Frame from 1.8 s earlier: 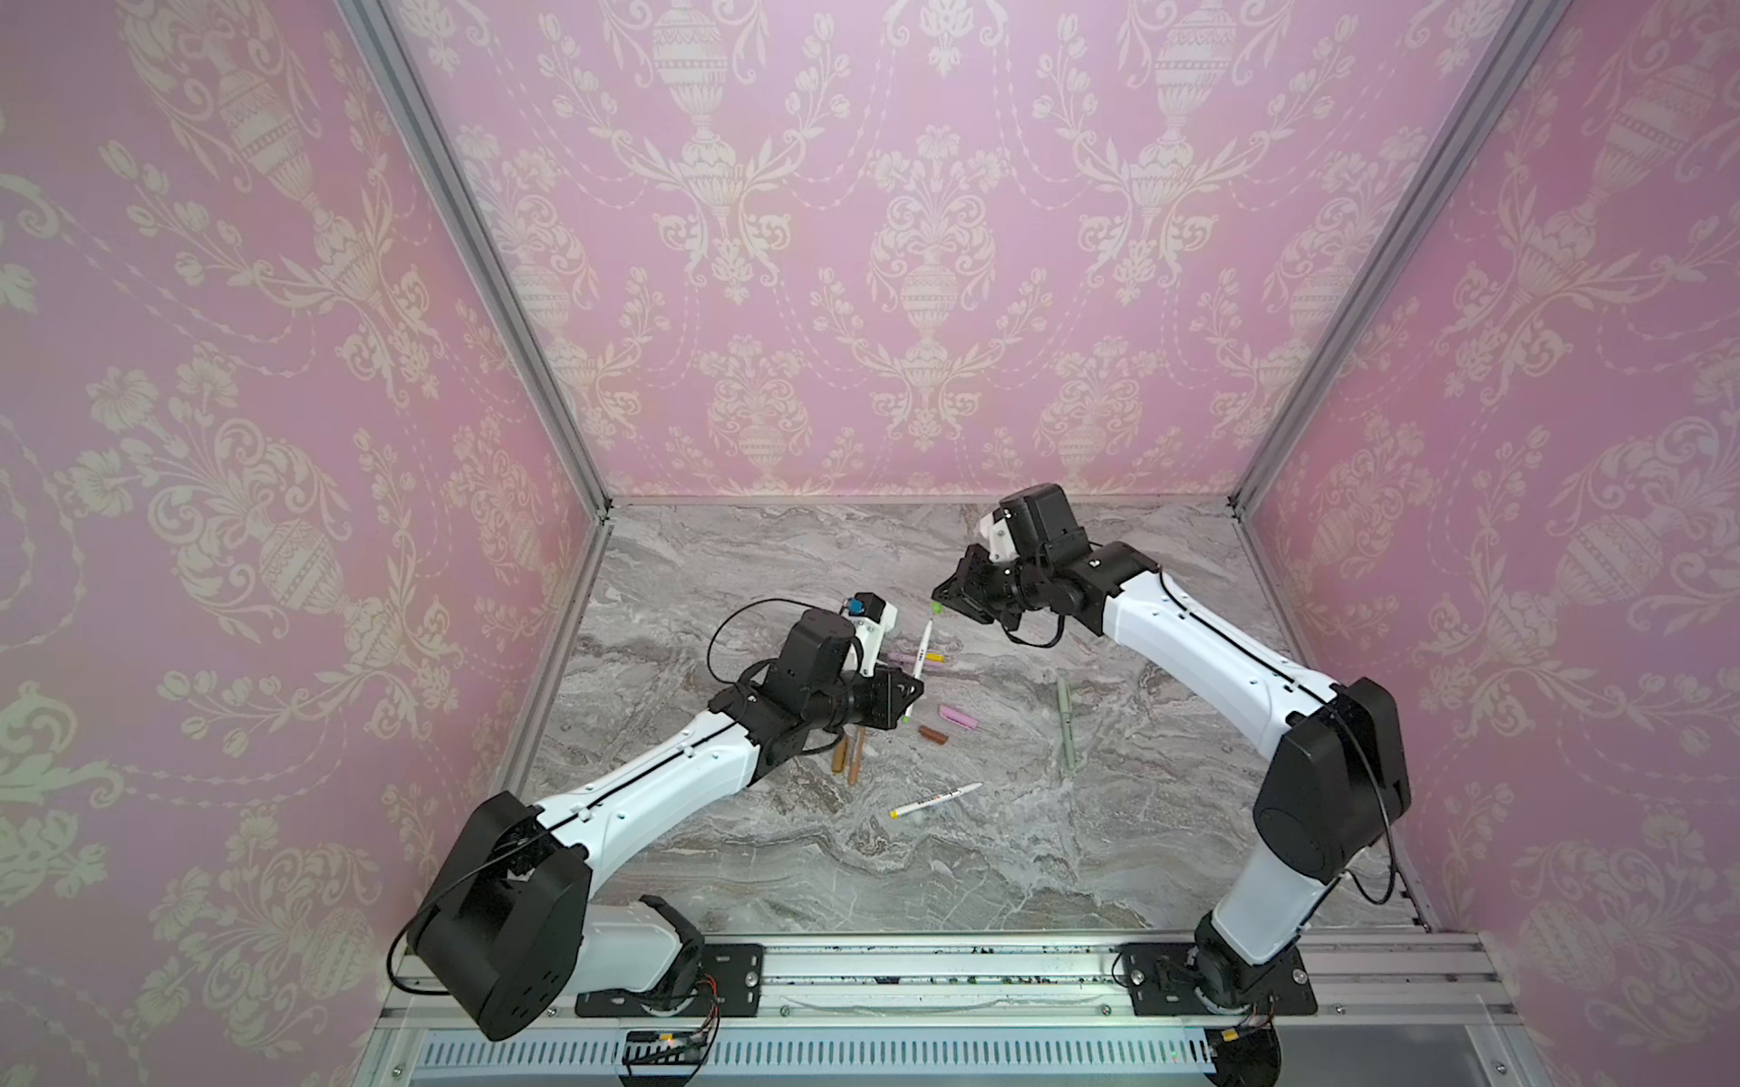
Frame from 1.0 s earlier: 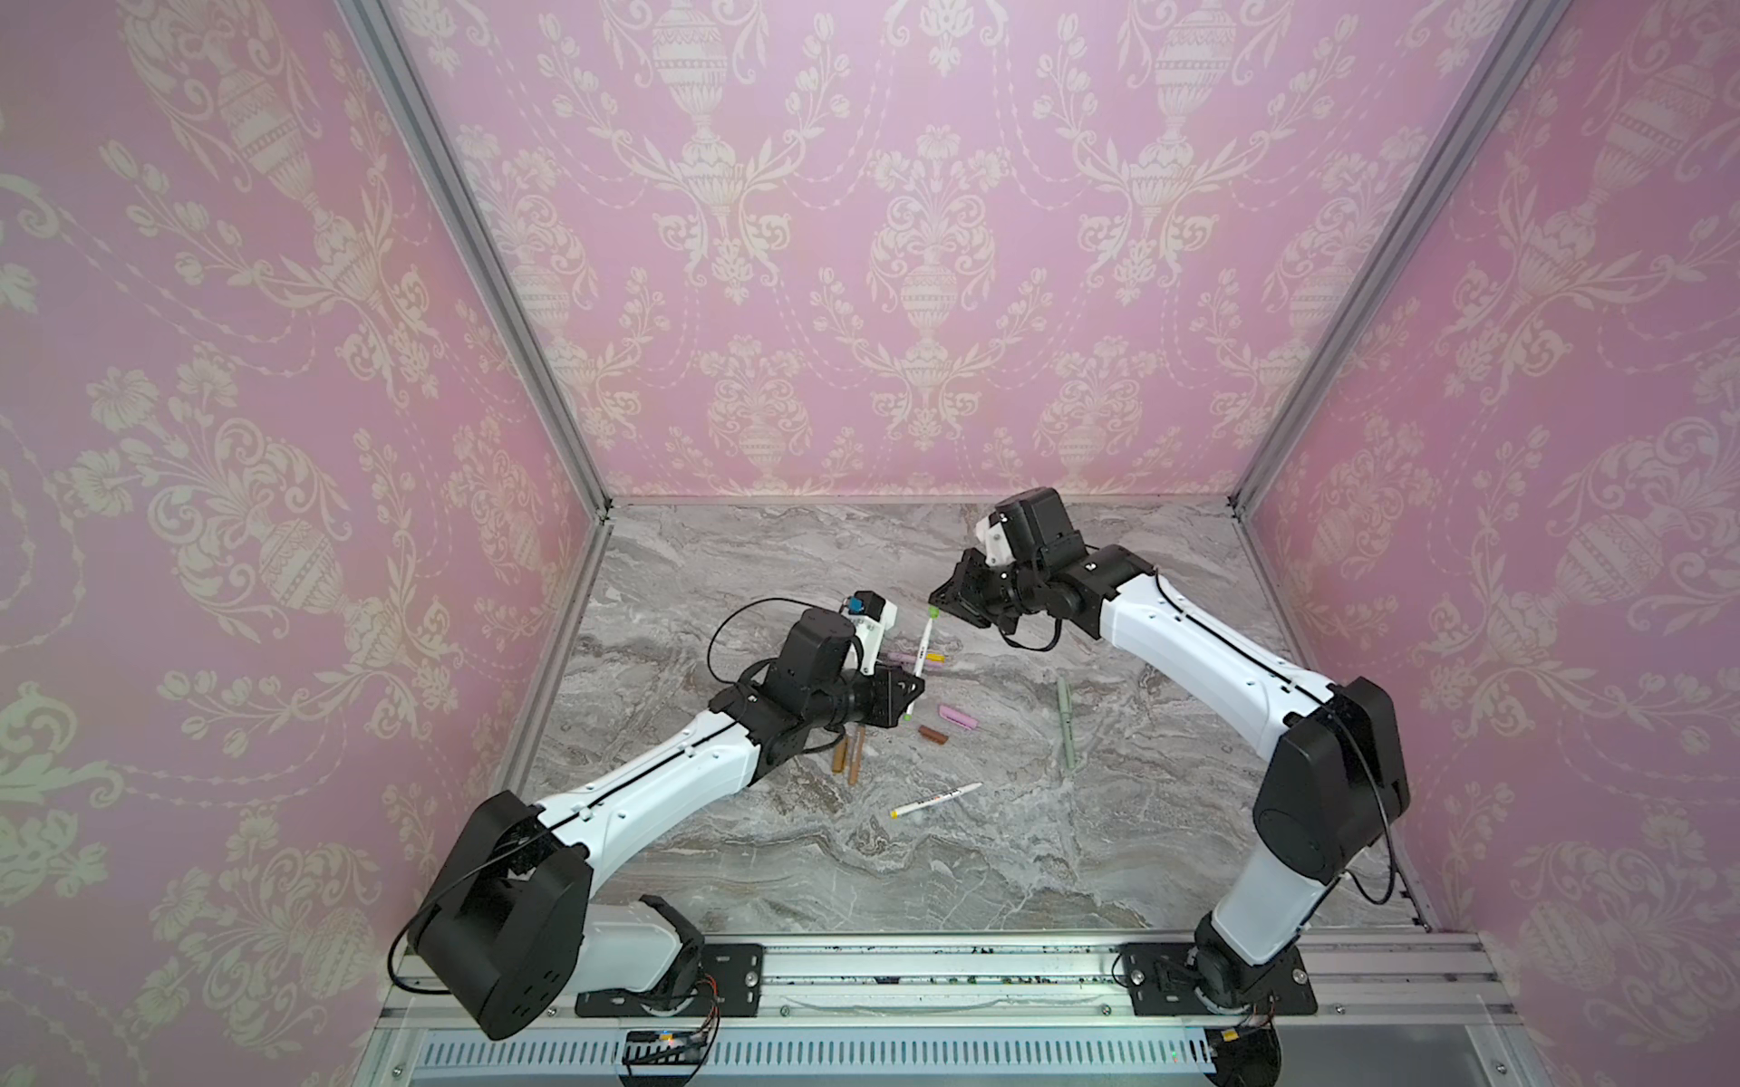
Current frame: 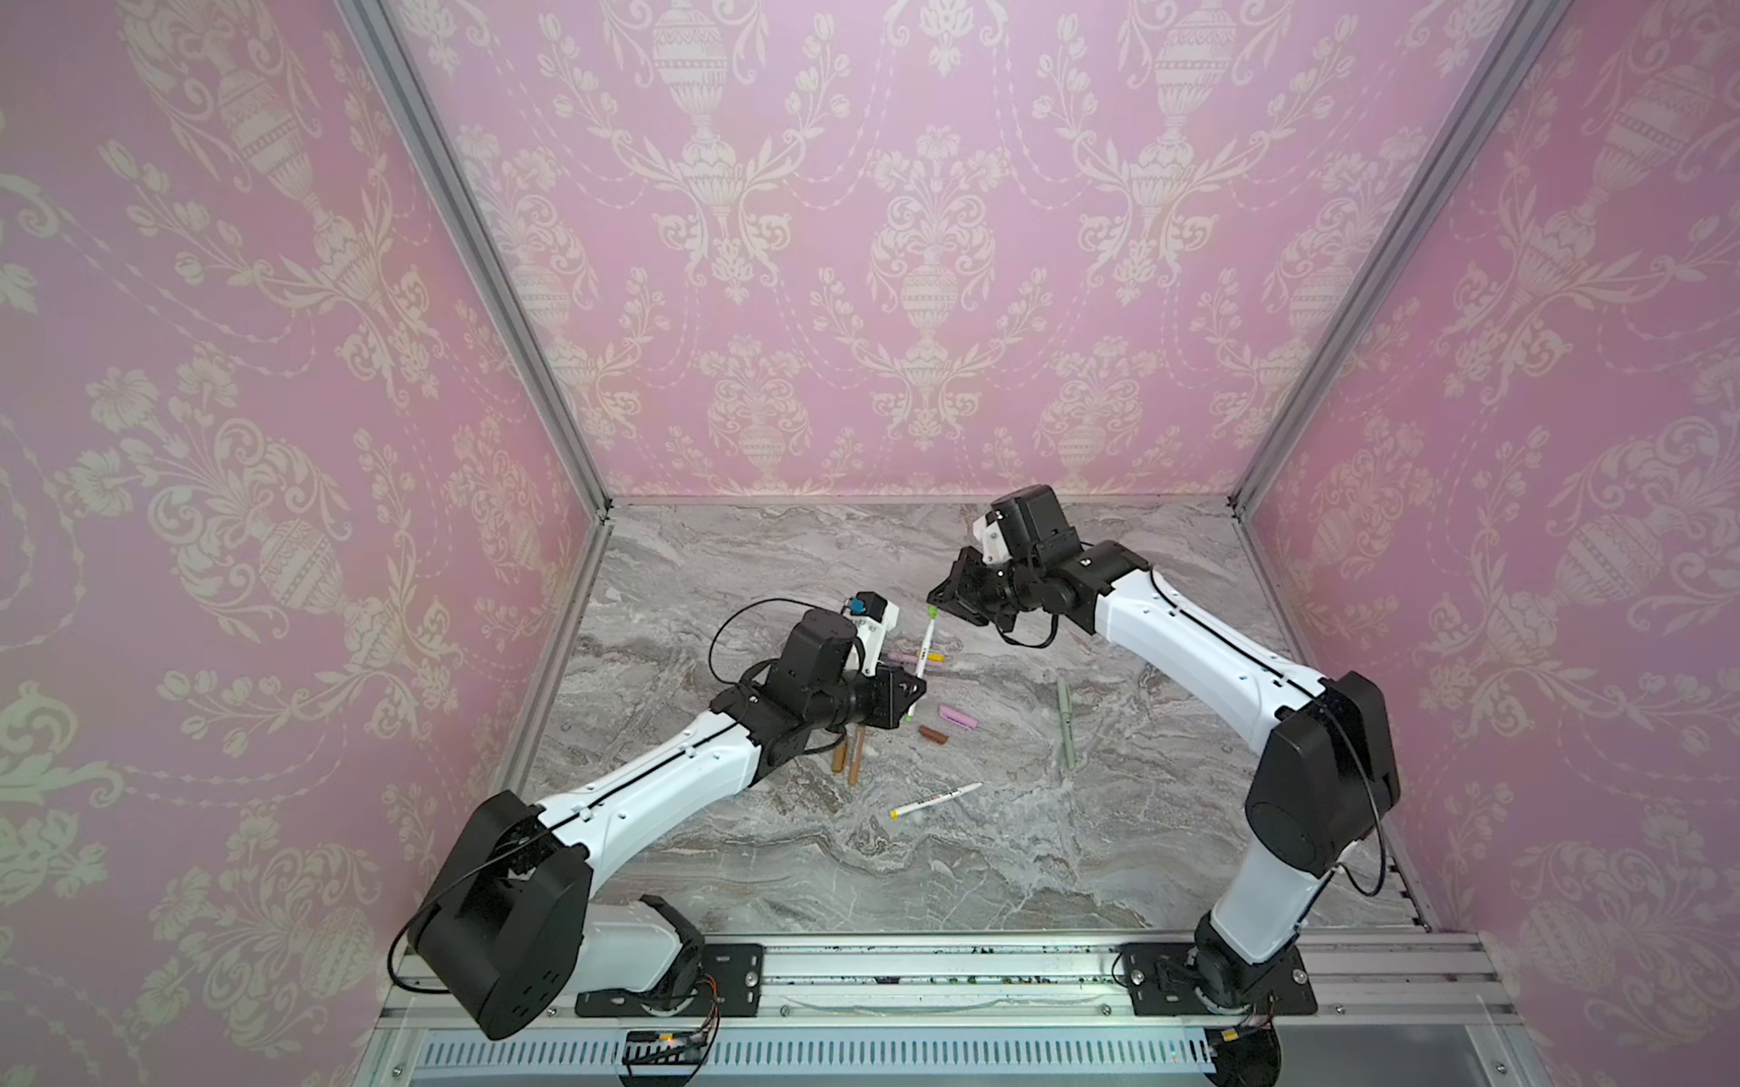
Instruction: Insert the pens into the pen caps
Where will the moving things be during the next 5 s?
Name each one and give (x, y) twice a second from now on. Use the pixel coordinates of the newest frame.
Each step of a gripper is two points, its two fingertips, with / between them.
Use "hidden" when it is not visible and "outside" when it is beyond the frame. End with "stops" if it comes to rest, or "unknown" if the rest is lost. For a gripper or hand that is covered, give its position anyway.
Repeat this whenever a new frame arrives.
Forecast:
robot's right gripper: (930, 597)/(934, 600) (931, 595)/(935, 597) (934, 596)/(937, 599) (930, 599)/(934, 601) (931, 605)/(935, 607) (931, 604)/(935, 607) (935, 611)/(939, 613) (940, 606)/(948, 609) (966, 554)/(994, 566) (938, 588)/(962, 598) (945, 604)/(950, 606)

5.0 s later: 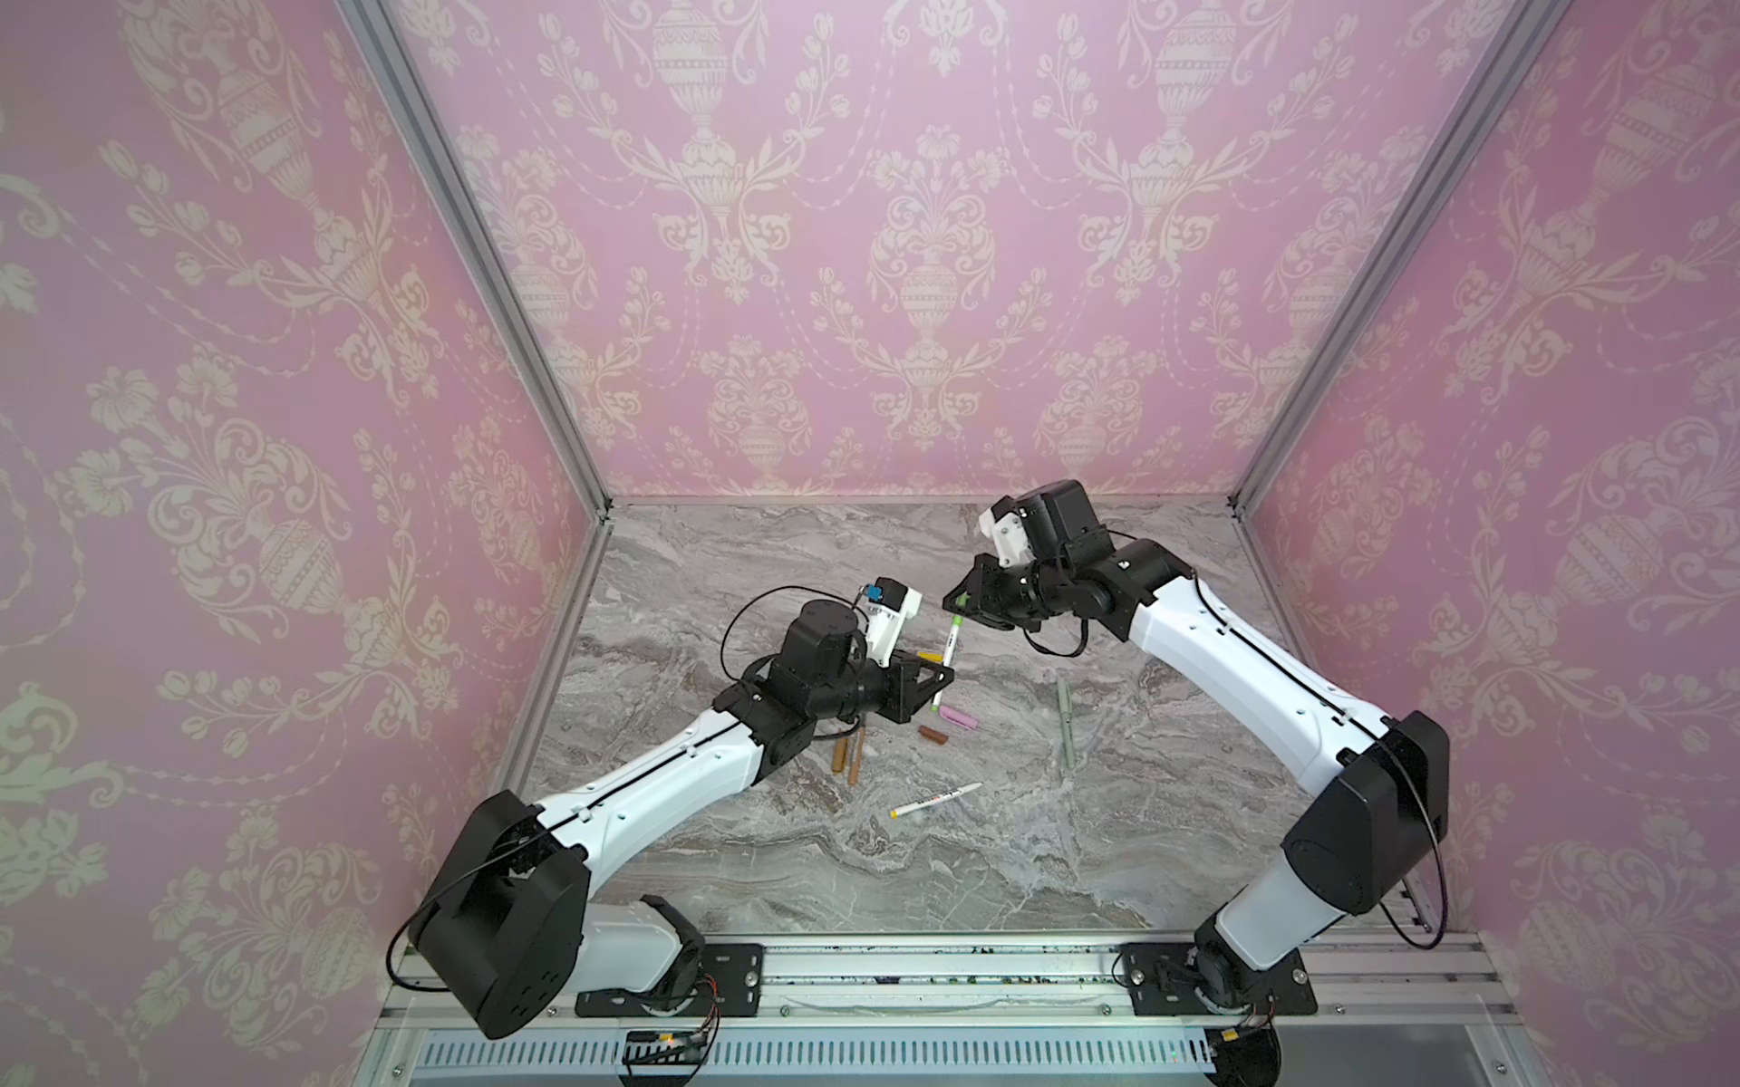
white pen with green tip: (946, 658) (943, 649) (937, 656) (935, 636) (926, 628) (922, 628) (941, 636) (1000, 693) (1036, 729) stops
green pen cap: (960, 609) (957, 601) (950, 610) (942, 588) (930, 582) (934, 579) (953, 588) hidden hidden hidden (1036, 696)
robot's left gripper: (947, 673)/(952, 675) (941, 661)/(946, 663) (933, 671)/(939, 674) (934, 645)/(940, 647) (929, 644)/(934, 646) (924, 640)/(930, 641) (911, 646)/(940, 650) (876, 676)/(917, 689) stops
robot's right gripper: (945, 604)/(950, 606) (938, 602)/(944, 603) (931, 619)/(936, 621) (933, 583)/(938, 585) (906, 580)/(923, 586) (913, 615)/(917, 615) (927, 618)/(932, 619) (998, 679)/(1003, 680) (1033, 719)/(1039, 719) stops

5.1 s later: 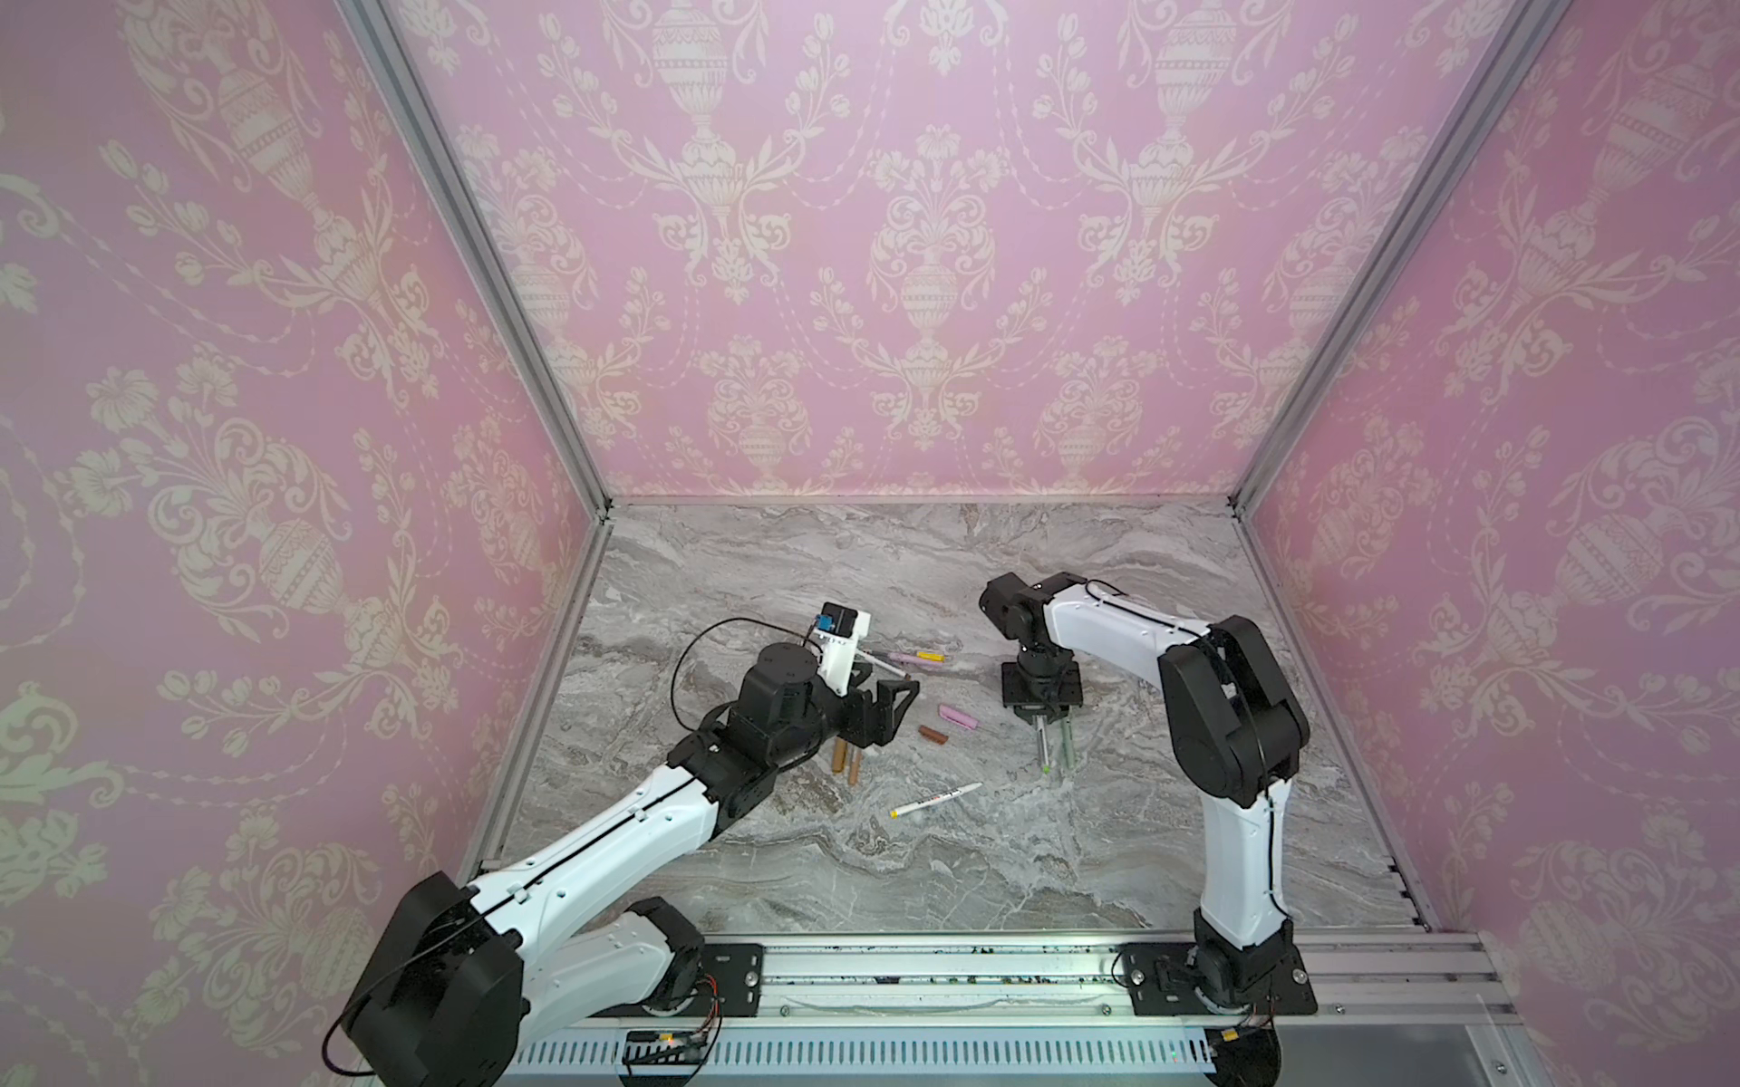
white pen with yellow tip: (935, 799) (935, 799) (935, 799) (935, 799) (935, 799) (935, 799) (935, 799) (938, 799) (946, 755) (957, 740) (957, 730)
robot's left gripper: (871, 670)/(917, 688) (849, 657)/(909, 678) (813, 673)/(875, 691) (864, 747)/(915, 792) (887, 774)/(927, 818) (910, 779)/(938, 815) (933, 791)/(942, 804) (940, 792)/(944, 797) (946, 749)/(950, 753) (960, 735)/(965, 738) (963, 726)/(967, 730)
robot's right gripper: (1032, 720)/(1047, 720) (1010, 680)/(1033, 680) (949, 769)/(978, 757) (989, 743)/(1022, 745) (1020, 697)/(1054, 710) (1024, 693)/(1057, 707) (1031, 689)/(1064, 704) (1043, 682)/(1075, 699) (1041, 687)/(1071, 707) (986, 693)/(1013, 714) (953, 709)/(967, 720)

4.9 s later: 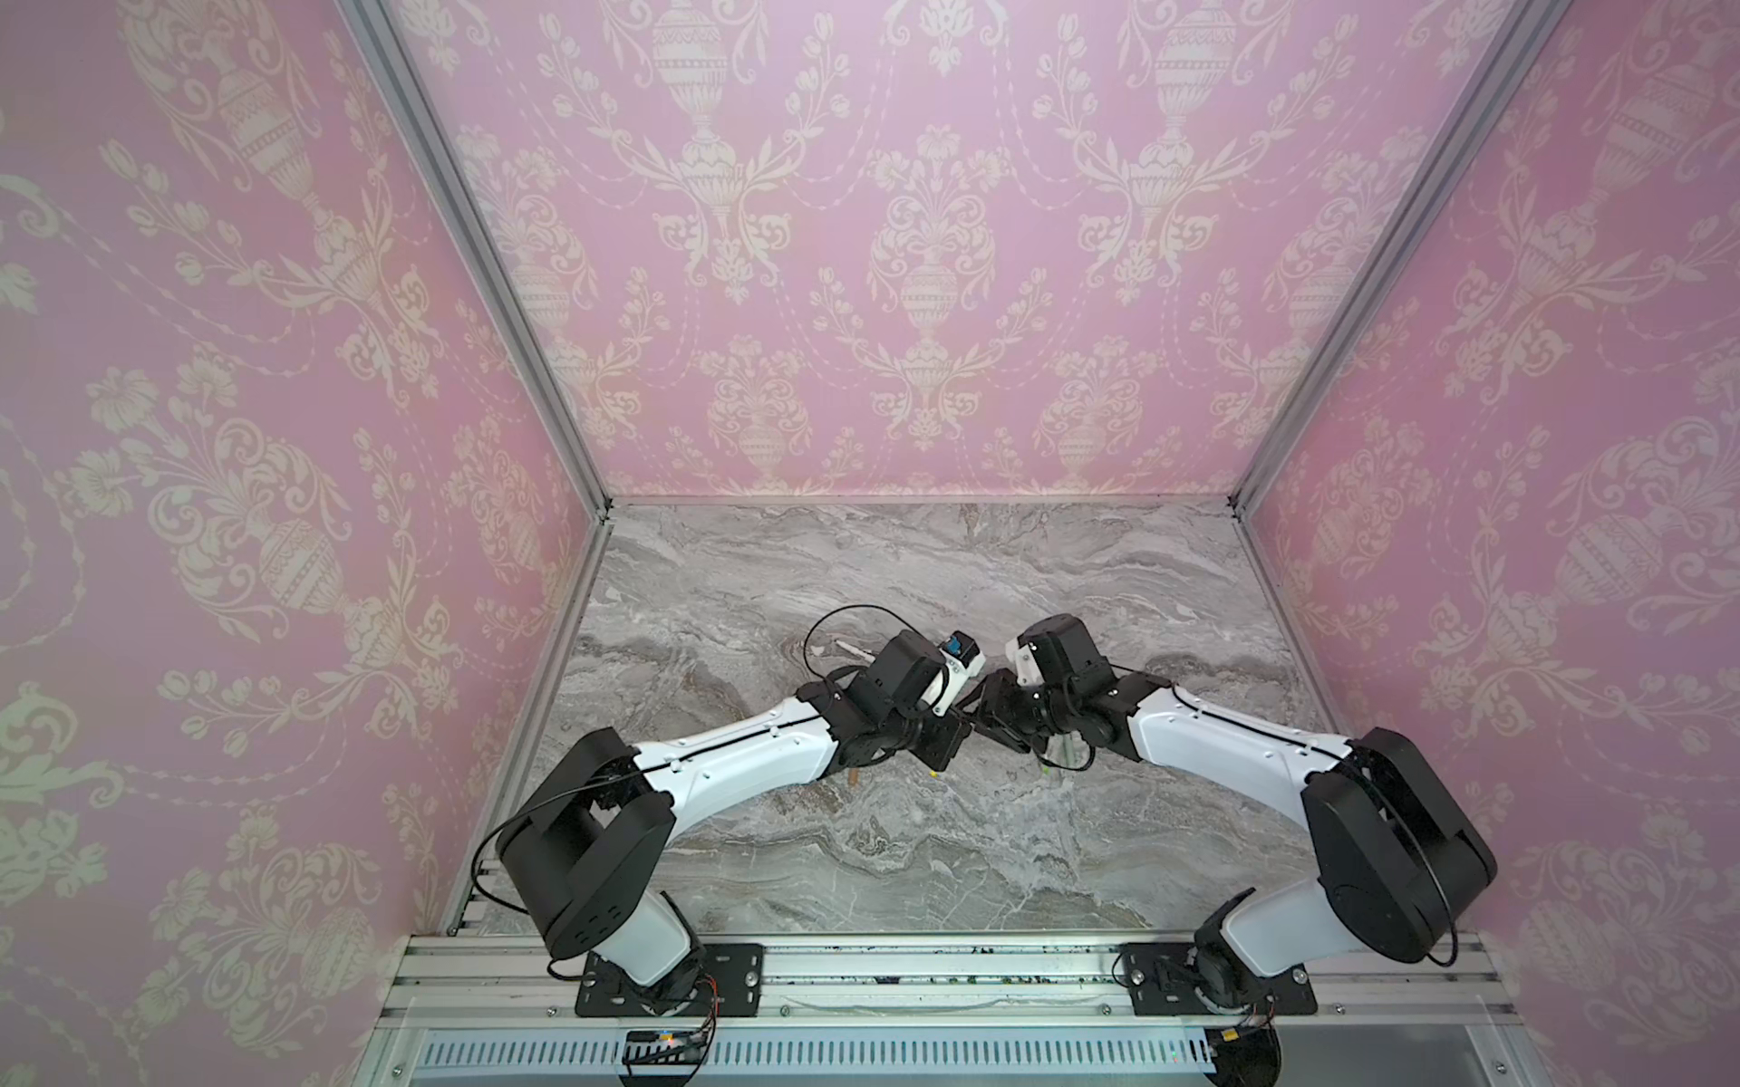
white pen with yellow tip: (957, 731) (955, 726) (948, 723) (946, 723) (927, 703) (875, 675) (844, 665) stops
robot's left gripper: (963, 727)/(967, 731) (961, 721)/(969, 726) (946, 718)/(964, 729) (947, 720)/(958, 727) (942, 720)/(948, 723) (853, 689)/(860, 689) (841, 686)/(848, 687) stops
robot's right gripper: (954, 711)/(974, 726) (955, 704)/(958, 707) (955, 684)/(958, 686) (954, 684)/(957, 686) (951, 679)/(962, 686) (932, 616)/(962, 625) (892, 632)/(922, 644) (878, 634)/(904, 648) (883, 639)/(909, 652) (917, 653)/(944, 667) (943, 680)/(972, 692)

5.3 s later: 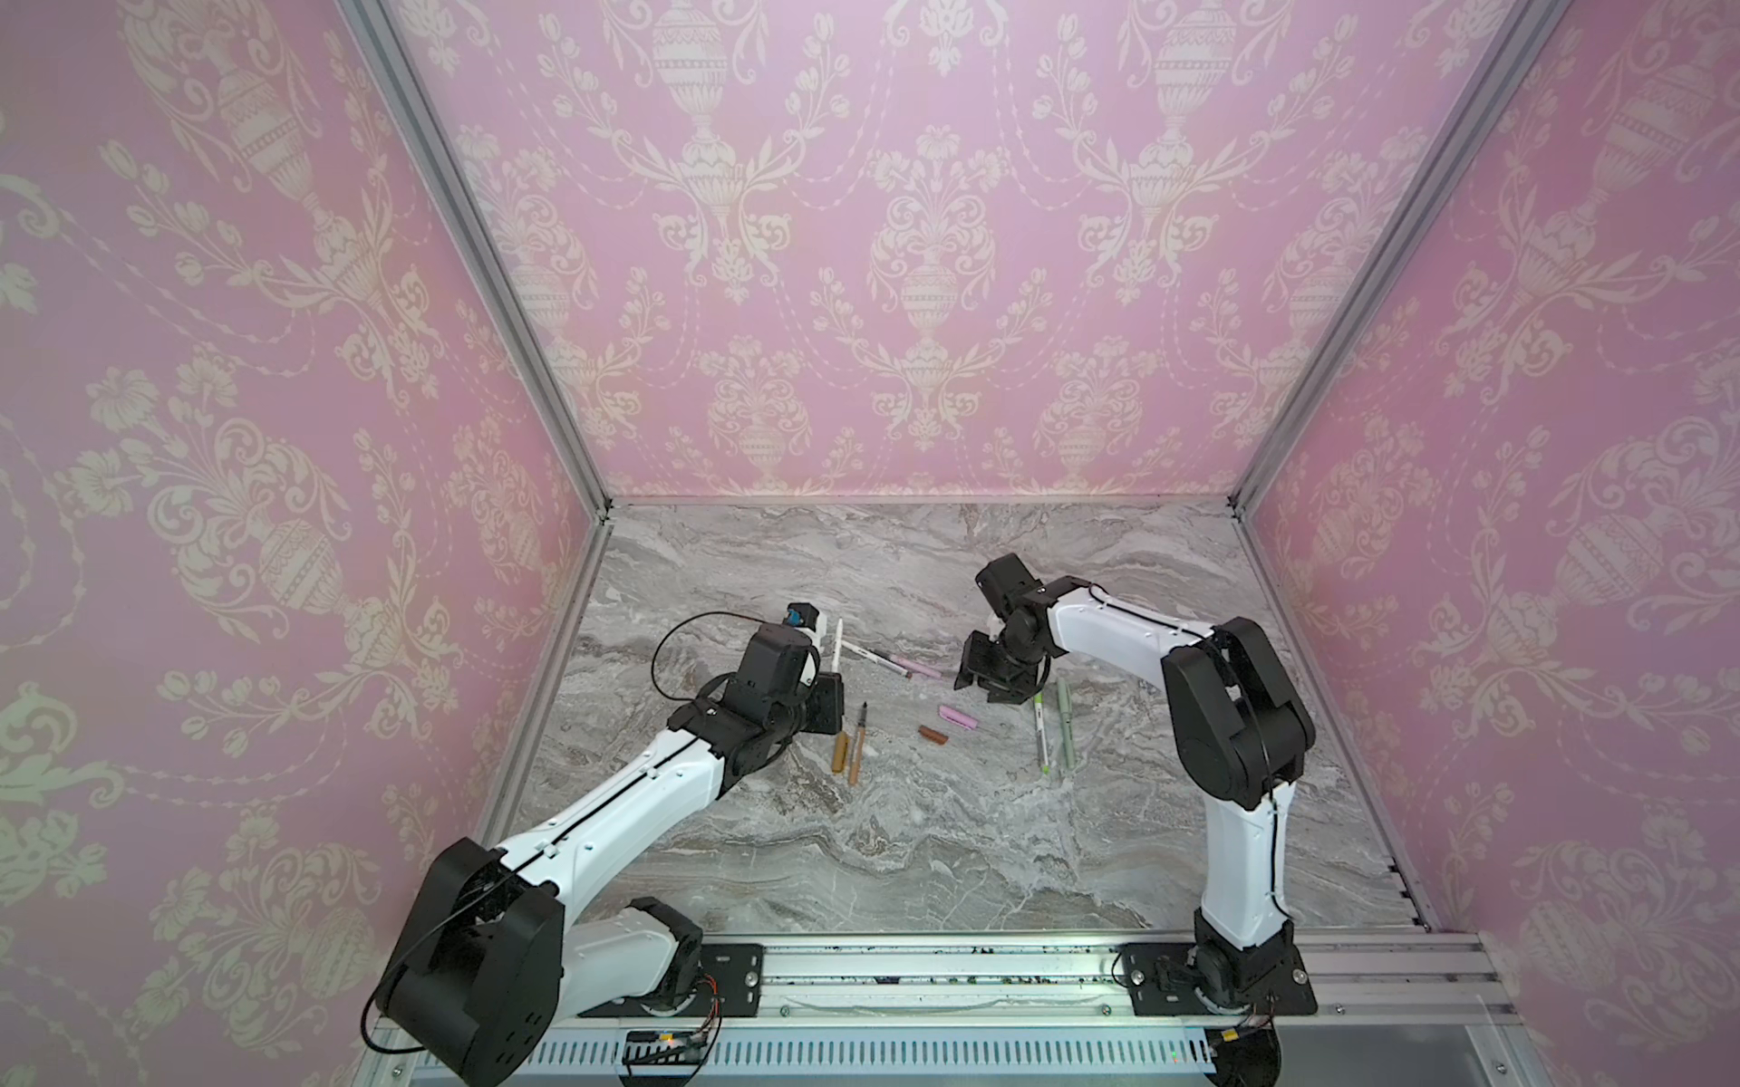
white pen with yellow tip: (835, 666) (835, 663) (835, 663) (833, 658) (831, 655) (833, 658) (858, 671) (900, 684) (918, 688) stops
yellow pen cap: hidden (987, 679) (987, 681) (988, 687) (991, 692) (989, 689) (980, 667) (966, 644) (951, 633) stops
robot's left gripper: (833, 688)/(840, 689) (833, 686)/(840, 687) (833, 686)/(840, 687) (833, 686)/(840, 686) (831, 678)/(838, 679) (831, 679)/(838, 680) (852, 694)/(859, 695) (904, 710)/(910, 711) stops
robot's right gripper: (958, 686)/(988, 698) (975, 672)/(1001, 680) (983, 675)/(995, 676) (985, 680)/(993, 680) (986, 683)/(992, 683) (989, 693)/(995, 694) (980, 657)/(986, 659) (960, 624)/(965, 627) (945, 618)/(949, 621) stops

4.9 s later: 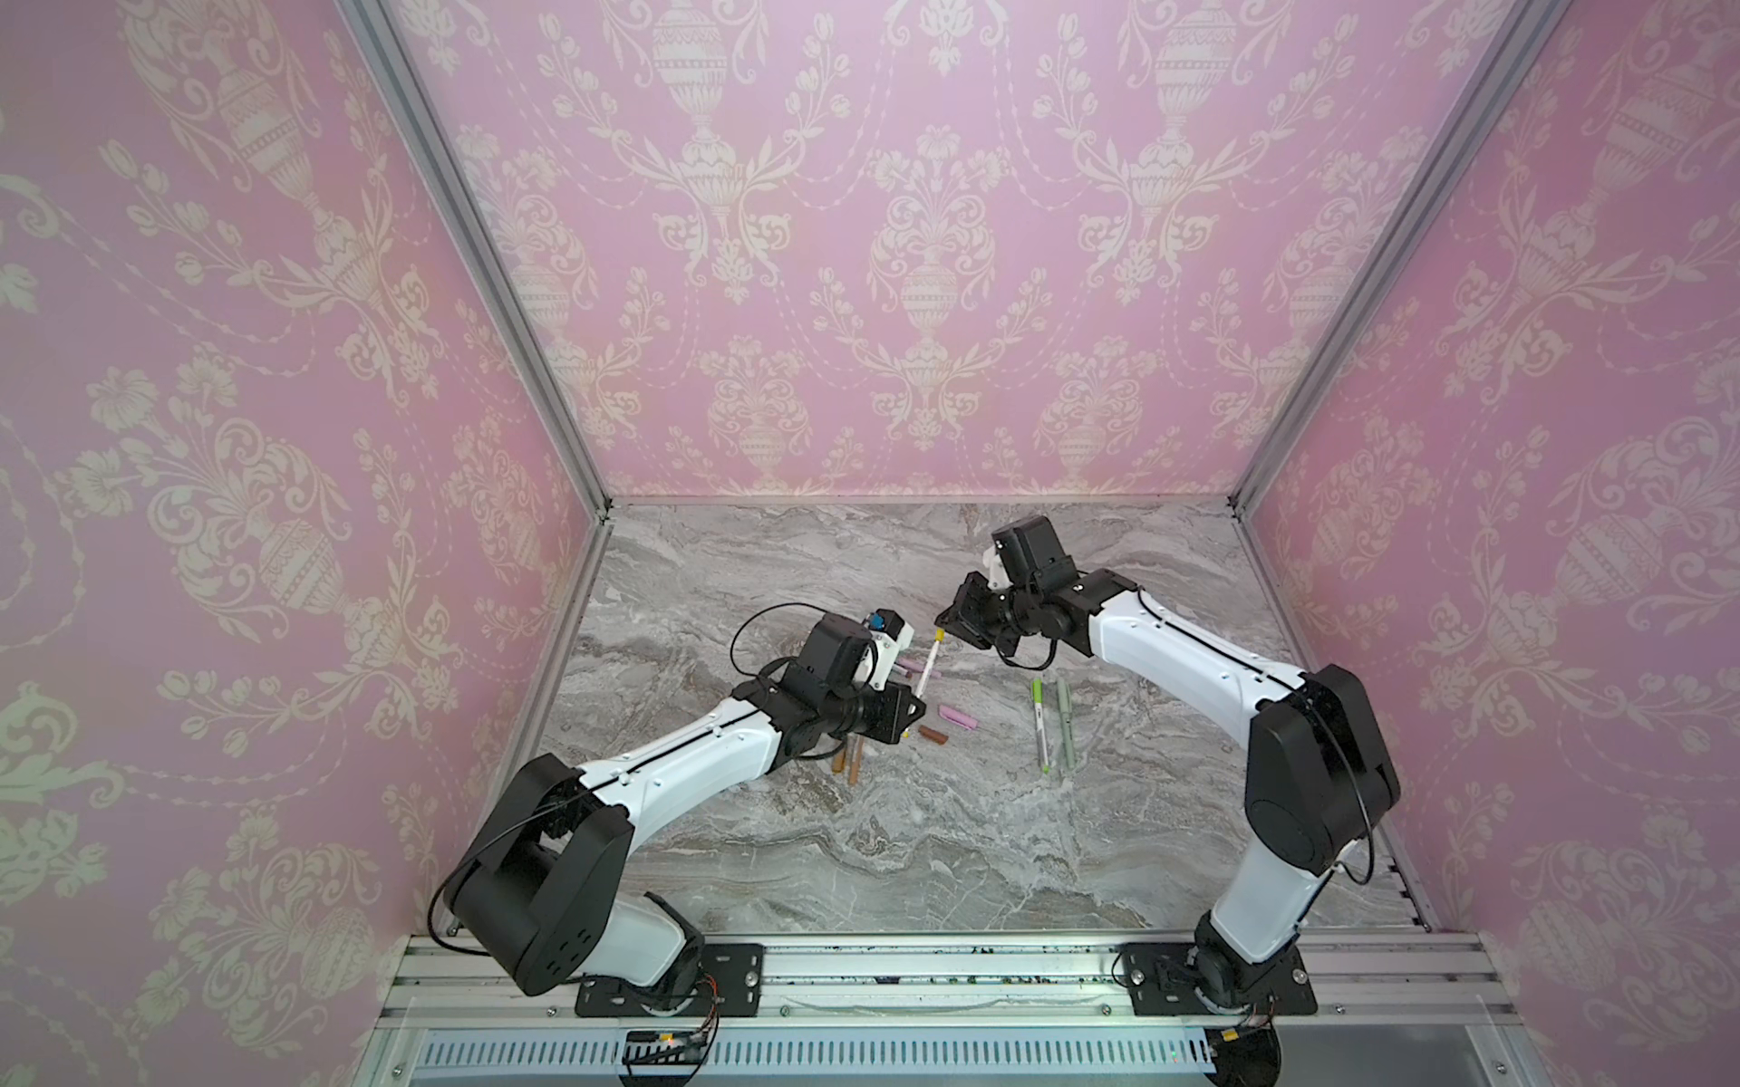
white pen with yellow tip: (922, 688) (917, 686) (910, 683) (899, 682) (889, 677) (899, 652) (907, 641) (913, 639) (965, 674) (1009, 736) (1019, 736)
yellow pen cap: (941, 633) (933, 635) (925, 638) (914, 641) (905, 636) (914, 601) (918, 590) (924, 590) hidden hidden hidden
robot's left gripper: (917, 708)/(923, 710) (914, 706)/(920, 707) (910, 699)/(916, 700) (905, 692)/(912, 693) (890, 699)/(897, 700) (909, 663)/(915, 665) (912, 658)/(918, 659) (910, 655)/(920, 656) (861, 688)/(914, 701) stops
robot's right gripper: (938, 621)/(942, 624) (931, 625)/(935, 628) (920, 630)/(924, 632) (910, 629)/(914, 631) (894, 639)/(898, 641) (894, 602)/(910, 610) (901, 619)/(914, 624) (909, 624)/(912, 626) (963, 655)/(967, 656) (1005, 723)/(1009, 722) (1015, 721)/(1019, 721)

